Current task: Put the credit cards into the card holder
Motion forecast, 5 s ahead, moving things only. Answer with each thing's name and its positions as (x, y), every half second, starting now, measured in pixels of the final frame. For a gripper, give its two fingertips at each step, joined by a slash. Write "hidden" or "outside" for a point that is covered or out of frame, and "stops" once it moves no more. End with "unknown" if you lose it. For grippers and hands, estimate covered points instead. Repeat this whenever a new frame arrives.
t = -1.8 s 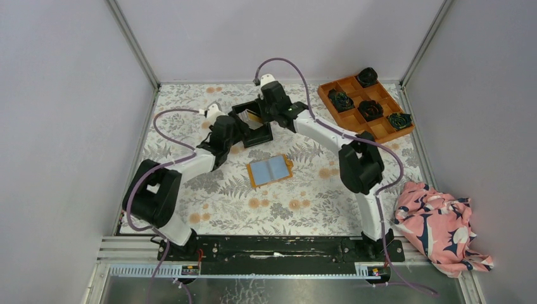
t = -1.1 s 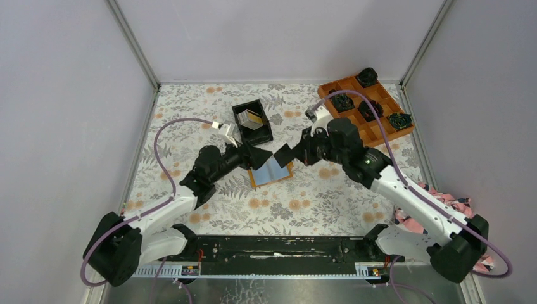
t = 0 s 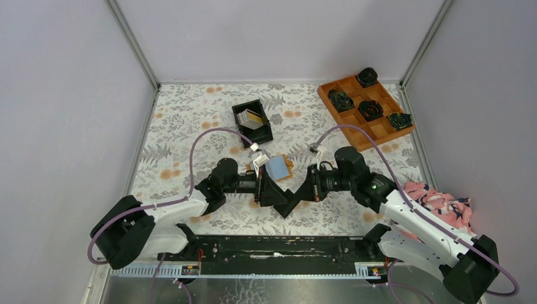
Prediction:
black credit card: (286, 204) (284, 203) (284, 187) (289, 180) (287, 175) (276, 165) (272, 161) (273, 162) (273, 163) (272, 165) (273, 168)
robot's left gripper: (286, 195)/(289, 202) (289, 205)/(289, 205) (287, 184)/(287, 184) (290, 175)/(290, 175) (289, 171)/(289, 171) (263, 162)/(265, 160) (255, 166)/(256, 166) (251, 175)/(251, 175) stops
robot's right gripper: (293, 197)/(293, 197) (291, 199)/(291, 198) (292, 187)/(297, 183) (291, 187)/(296, 184) (288, 180)/(288, 180) (279, 169)/(279, 169) (274, 165)/(274, 165) (275, 166)/(275, 166) (273, 166)/(273, 166) (274, 168)/(274, 168) (274, 171)/(274, 171)

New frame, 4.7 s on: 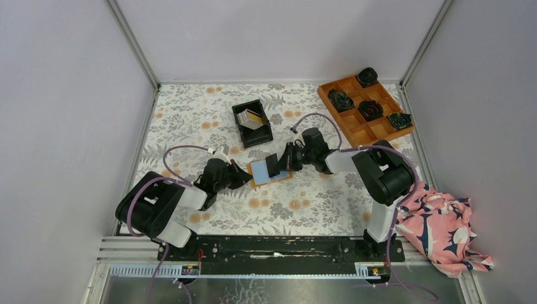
orange card holder with blue sleeves: (269, 170) (270, 171) (273, 171) (275, 171) stops
robot's left gripper: (252, 175)/(252, 175) (253, 175)/(253, 175) (255, 173)/(255, 173) (258, 173)/(258, 173) (258, 173)/(258, 173) stops
robot's right gripper: (274, 168)/(274, 168) (273, 173)/(273, 173) (271, 173)/(271, 173) (271, 173)/(275, 175) (274, 172)/(282, 172) (284, 171)/(285, 171) (287, 170)/(287, 170) (284, 170)/(284, 170) (280, 171)/(280, 171) (280, 171)/(280, 171) (281, 163)/(287, 162)

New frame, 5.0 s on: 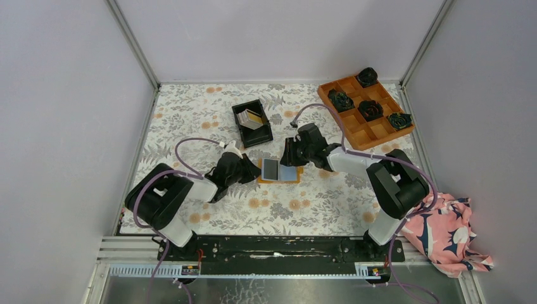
black credit card: (270, 170) (265, 165) (260, 165) (254, 169) stops
orange card holder with blue sleeves: (279, 170) (271, 168) (266, 167) (262, 168) stops
robot's left gripper: (260, 171)/(262, 170) (252, 168)/(261, 165) (244, 169)/(254, 165) (244, 173)/(246, 171) (241, 166)/(241, 166) (236, 148)/(236, 148) (241, 144)/(241, 144) (244, 137)/(244, 137) stops
robot's right gripper: (281, 162)/(287, 161) (269, 132)/(277, 130) (254, 125)/(262, 123) (251, 123)/(259, 120) (249, 124)/(256, 121) (244, 119)/(252, 115) (245, 120)/(253, 116) (244, 118)/(249, 116) (243, 118)/(246, 116) (242, 117)/(244, 116) (248, 112)/(248, 112)

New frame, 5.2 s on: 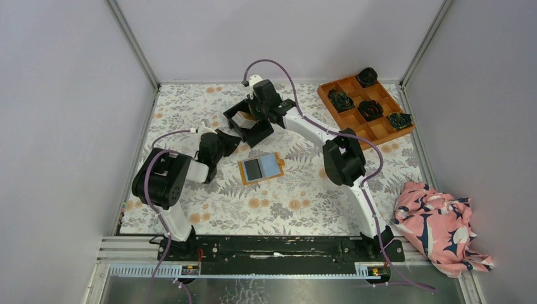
yellow credit card: (249, 116) (252, 118) (255, 121) (257, 123) hidden hidden (263, 121) (272, 148) (282, 184) (282, 201) (279, 202)
robot's left gripper: (238, 137)/(239, 137) (231, 132)/(232, 131) (231, 129)/(232, 128) (231, 130)/(232, 129) (233, 125)/(234, 124) (234, 126)/(234, 125) (226, 124)/(227, 122) (249, 140)/(253, 139) (267, 174)/(270, 177) (273, 186)/(274, 191) (277, 194)/(277, 198)
robot's right gripper: (254, 113)/(254, 113) (257, 111)/(257, 111) (258, 112)/(258, 112) (262, 124)/(262, 124) (265, 130)/(265, 130) (264, 137)/(264, 137) (265, 125)/(265, 125) (278, 150)/(278, 150) (292, 182)/(292, 182) (291, 199)/(291, 199) (286, 201)/(286, 201)

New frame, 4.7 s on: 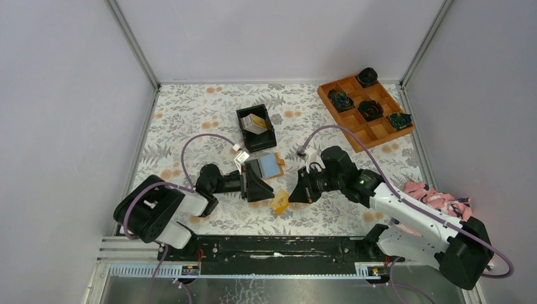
yellow credit card: (280, 202) (278, 202) (276, 202) (276, 199) (270, 176) (260, 169) stops
robot's left gripper: (275, 190)/(275, 195) (277, 196)/(277, 200) (279, 198)/(279, 199) (279, 194)/(279, 194) (270, 171)/(270, 171) (261, 165)/(261, 165) (256, 165)/(256, 165) stops
robot's right gripper: (289, 199)/(289, 199) (285, 200)/(285, 200) (286, 198)/(286, 198) (286, 195)/(288, 194) (286, 176)/(293, 173) (277, 160)/(283, 158) (275, 160)/(279, 158) stops

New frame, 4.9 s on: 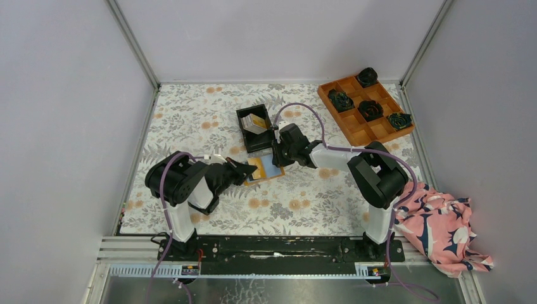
robot's left gripper: (256, 165)/(256, 165) (258, 165)/(258, 165) (259, 165)/(259, 165) (259, 164)/(259, 164) (256, 164)/(256, 164) (256, 166)/(256, 166) (258, 167)/(258, 167) (260, 169)/(260, 169) (260, 165)/(260, 165) (261, 163)/(261, 163) (270, 168)/(271, 167)

